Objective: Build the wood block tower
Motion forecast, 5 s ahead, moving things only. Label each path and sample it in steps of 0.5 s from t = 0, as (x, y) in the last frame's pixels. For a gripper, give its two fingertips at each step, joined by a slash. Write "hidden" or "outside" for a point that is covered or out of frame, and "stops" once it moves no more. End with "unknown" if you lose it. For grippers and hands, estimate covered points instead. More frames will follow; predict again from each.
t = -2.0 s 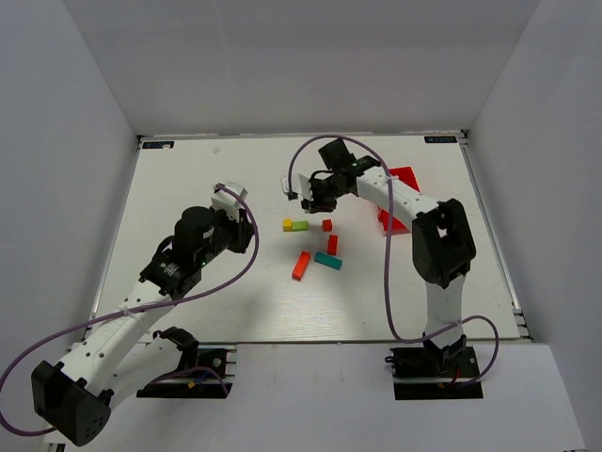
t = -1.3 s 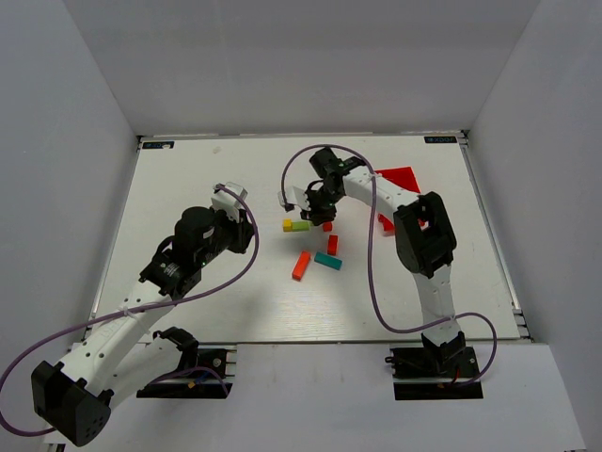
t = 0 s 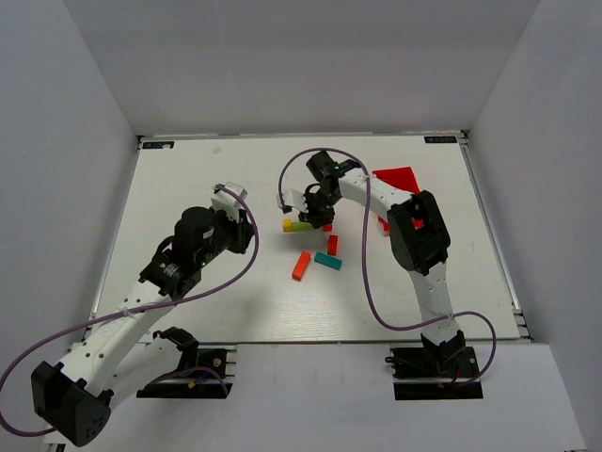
robot's right gripper: (315, 227)/(313, 220) (315, 227)/(313, 220) (314, 227)/(313, 220) (313, 226)/(311, 220) (312, 226)/(311, 220) (312, 227)/(311, 220) (311, 227)/(310, 220) (311, 227)/(309, 220) (312, 233)/(309, 219) (313, 238)/(308, 215) (317, 231)/(312, 205)

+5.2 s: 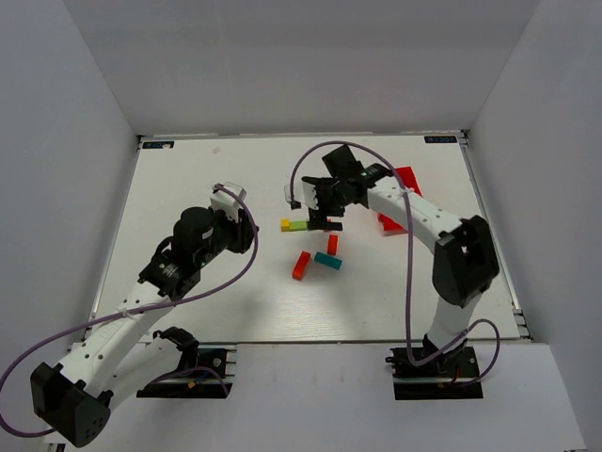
small red cube: (327, 225) (327, 225) (327, 225) (327, 225) (327, 225) (327, 225) (327, 224) (325, 219) (317, 218) (313, 219) (312, 218)
robot's right gripper: (320, 227)/(316, 199) (330, 214)/(330, 213) (330, 222)/(328, 212) (331, 229)/(328, 216) (330, 226)/(328, 213) (330, 229)/(327, 216) (328, 226)/(327, 220) (327, 221)/(326, 215) (318, 222)/(316, 215) (313, 218)/(312, 212) (313, 220)/(312, 213)

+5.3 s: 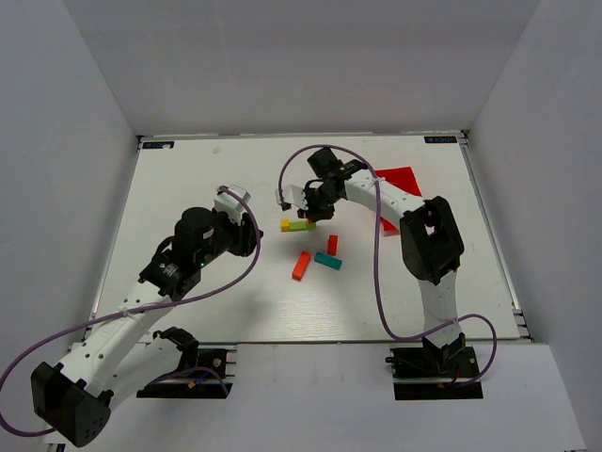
robot's right gripper: (312, 220)/(311, 213) (312, 221)/(310, 214) (311, 221)/(310, 214) (311, 221)/(310, 214) (311, 221)/(310, 214) (310, 222)/(309, 216) (307, 223)/(306, 216) (304, 221)/(303, 214) stops

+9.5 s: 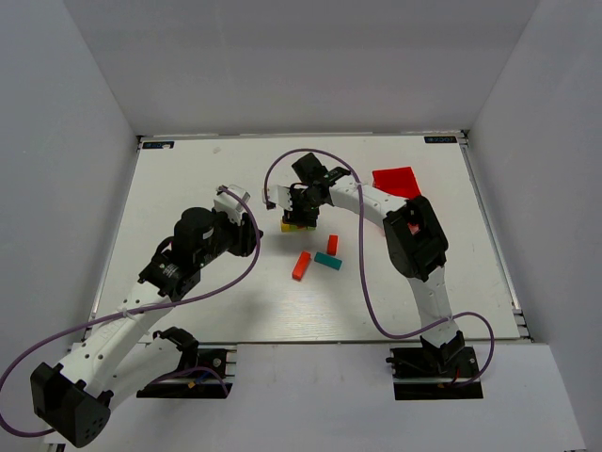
robot's left gripper: (250, 225)/(262, 231) (250, 225)/(262, 231) (250, 225)/(262, 231) (252, 223)/(256, 225) (260, 230)/(263, 232) (259, 233)/(269, 239) stops
robot's right gripper: (299, 226)/(298, 209) (299, 226)/(298, 209) (298, 228)/(296, 211) (308, 207)/(308, 206) (341, 212)/(341, 212) (349, 203)/(349, 202) (331, 216)/(343, 194) (331, 220)/(335, 216) (329, 229)/(340, 221) (327, 240)/(339, 233) (330, 249)/(343, 242)

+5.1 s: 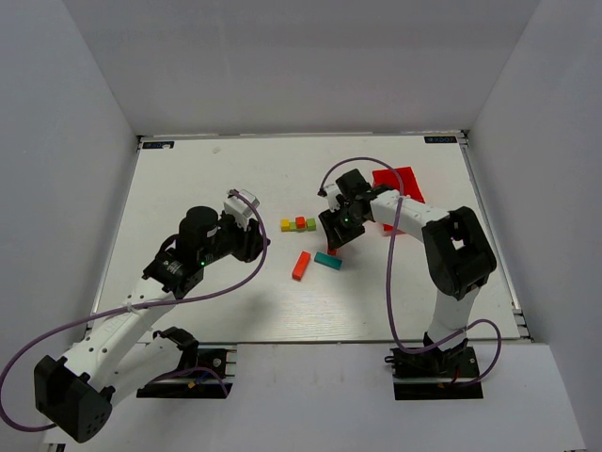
short red rectangular block: (333, 245) (332, 245) (328, 245) (327, 243) (327, 239) (323, 229) (314, 214) (308, 209) (303, 208) stops
robot's right gripper: (330, 249)/(342, 242) (326, 251)/(338, 245) (321, 249)/(333, 242) (324, 247)/(330, 243) (327, 243)/(332, 238) (325, 235)/(329, 229) (316, 218)/(319, 212) (308, 214)/(310, 207) stops

